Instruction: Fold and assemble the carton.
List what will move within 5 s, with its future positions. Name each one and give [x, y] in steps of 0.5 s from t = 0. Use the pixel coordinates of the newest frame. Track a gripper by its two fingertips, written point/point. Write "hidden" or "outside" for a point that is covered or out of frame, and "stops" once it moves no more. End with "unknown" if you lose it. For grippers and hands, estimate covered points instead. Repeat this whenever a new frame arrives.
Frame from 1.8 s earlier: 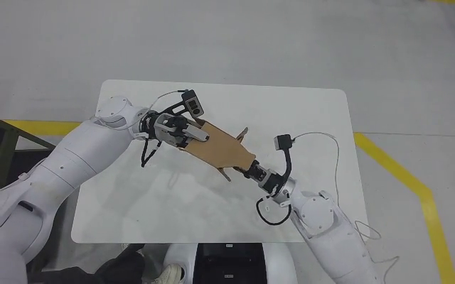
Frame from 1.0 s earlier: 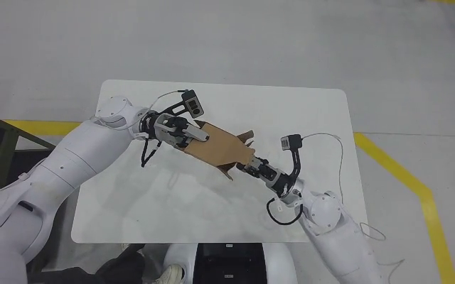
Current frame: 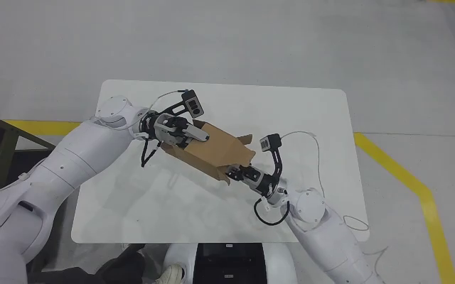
robot's right gripper: [224, 156]/[217, 161] [225, 155]/[219, 161] [251, 154]/[233, 155] [260, 181]/[226, 175] [264, 175]/[228, 173] [267, 208]/[216, 198] [279, 220]/[218, 199] [282, 183]/[226, 168] [275, 173]/[224, 161] [278, 163]/[243, 157] [287, 142]/[260, 139]

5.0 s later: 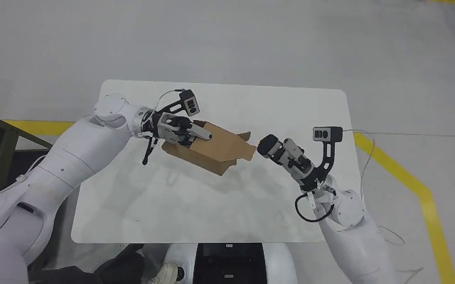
robot's left gripper: [213, 138]/[213, 137] [217, 146]/[217, 146] [219, 139]/[219, 139] [217, 138]/[217, 138] stops
robot's right gripper: [287, 142]/[260, 139] [283, 127]/[253, 129] [277, 147]/[239, 146] [279, 146]/[240, 144] [278, 156]/[237, 152] [287, 163]/[243, 155] [289, 170]/[247, 154] [278, 192]/[237, 170] [275, 168]/[241, 152] [277, 167]/[240, 151] [280, 159]/[237, 152]

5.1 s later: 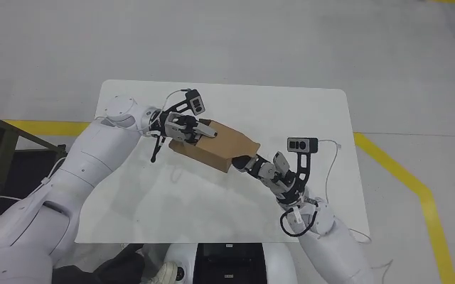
robot's right gripper: [279, 157]/[236, 152] [276, 152]/[228, 155] [277, 145]/[227, 153] [296, 147]/[241, 151] [286, 146]/[234, 152] [282, 146]/[232, 152] [317, 154]/[259, 147] [297, 151]/[273, 127] [270, 155]/[276, 123] [251, 152]/[269, 118] [246, 154]/[267, 124]

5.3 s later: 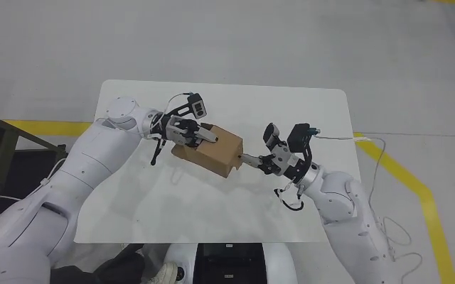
brown cardboard carton: [210, 150] [208, 149] [210, 152] [209, 152] [209, 153] [209, 153] [206, 152] [206, 148] [199, 154] [202, 156] [207, 156]
robot's left gripper: [219, 141]/[219, 140] [218, 140]/[218, 140] [219, 143]/[219, 143] [220, 145]/[220, 144] [219, 144]/[219, 144] [219, 144]/[219, 144] [217, 144]/[217, 143] [224, 145]/[224, 145] [213, 154]/[213, 154] [215, 153]/[217, 153] [219, 151]/[255, 144]
robot's right gripper: [240, 159]/[262, 129] [234, 160]/[258, 128] [233, 168]/[260, 133] [230, 166]/[257, 130] [228, 165]/[255, 129] [228, 163]/[255, 128] [246, 168]/[273, 133] [241, 194]/[258, 149] [241, 200]/[257, 156] [239, 201]/[254, 158] [236, 202]/[251, 159]

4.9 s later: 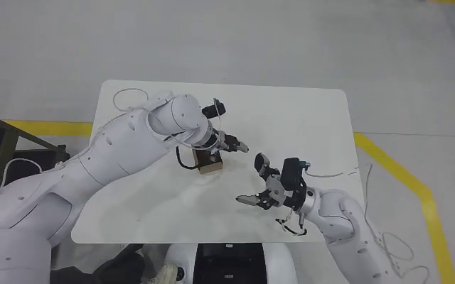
brown cardboard carton: [207, 156] [207, 156] [203, 158] [206, 157] [210, 156] [210, 156] [210, 156] [210, 156] [210, 156] [220, 151] [234, 144]
robot's left gripper: [215, 153]/[249, 148] [218, 134]/[238, 115] [186, 145]/[193, 116] [172, 143]/[154, 110] [163, 164]/[145, 132] stops
robot's right gripper: [237, 201]/[252, 159] [232, 201]/[247, 158] [221, 177]/[241, 136] [215, 161]/[234, 121] [219, 155]/[236, 117] [218, 158]/[234, 120] [208, 182]/[223, 141] [198, 180]/[223, 144] [193, 170]/[224, 140] [212, 165]/[247, 140] [236, 155]/[274, 138]

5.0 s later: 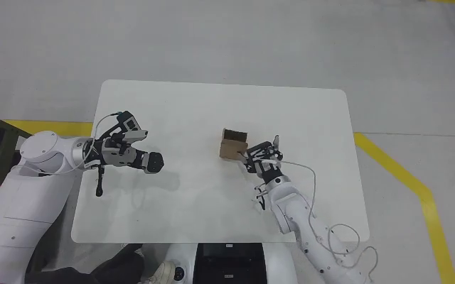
brown cardboard carton: [234, 144] [240, 139] [240, 139] [241, 139] [246, 138] [252, 137] [253, 138] [249, 140] [244, 143] [247, 143] [253, 143]
robot's right gripper: [236, 155]/[274, 138] [261, 140]/[302, 131] [225, 162]/[261, 141] [224, 148]/[264, 130] [242, 150]/[285, 138] [253, 147]/[296, 139] [244, 143]/[279, 132] [263, 137]/[264, 137] [256, 138]/[256, 138] [269, 139]/[269, 139] [272, 139]/[272, 139]

